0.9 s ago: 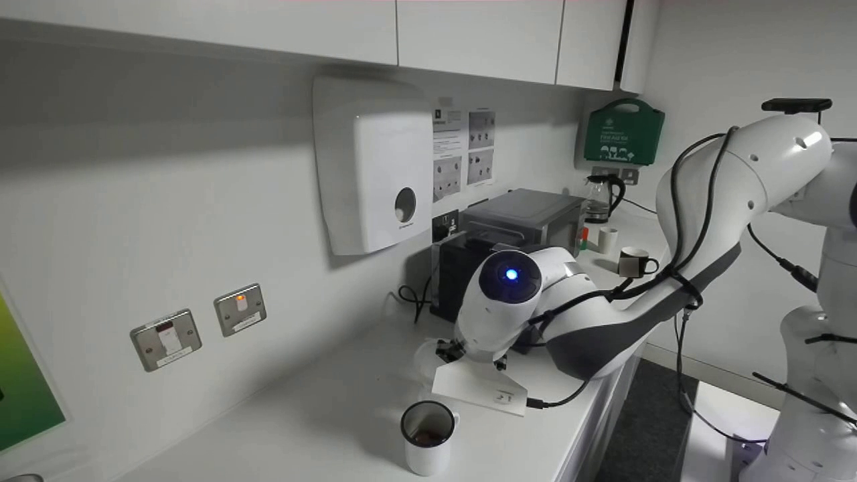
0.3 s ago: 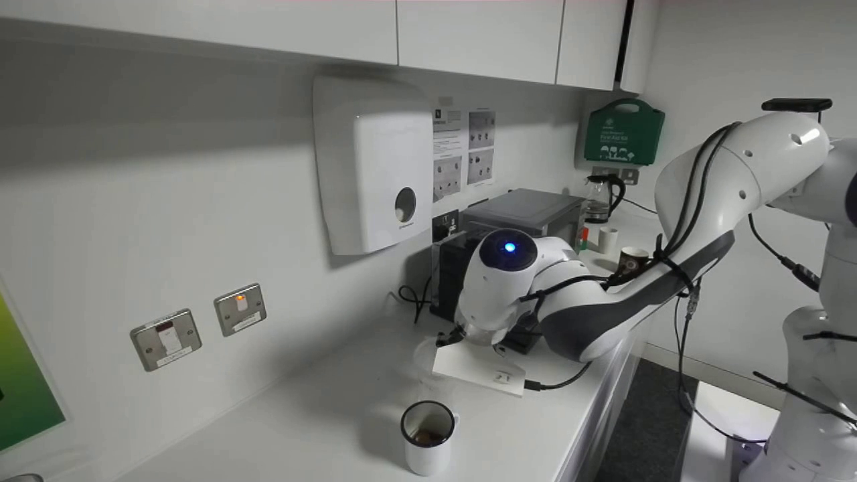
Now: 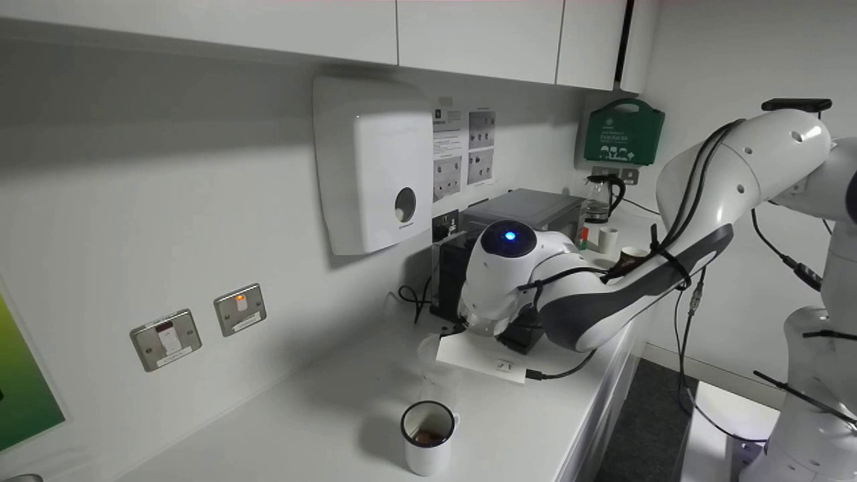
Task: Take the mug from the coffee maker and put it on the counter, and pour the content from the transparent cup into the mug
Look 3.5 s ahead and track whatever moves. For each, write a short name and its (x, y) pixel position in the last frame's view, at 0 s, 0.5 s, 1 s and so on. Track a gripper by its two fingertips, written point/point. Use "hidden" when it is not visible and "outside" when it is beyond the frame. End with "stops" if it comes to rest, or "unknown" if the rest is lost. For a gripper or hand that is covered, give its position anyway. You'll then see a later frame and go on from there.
gripper: (467, 364)/(462, 363) (471, 362)/(466, 361) (472, 364)/(467, 363) (477, 364)/(464, 361) (489, 362)/(453, 356) (499, 349)/(456, 343) (512, 330)/(470, 334) (514, 328)/(472, 335)

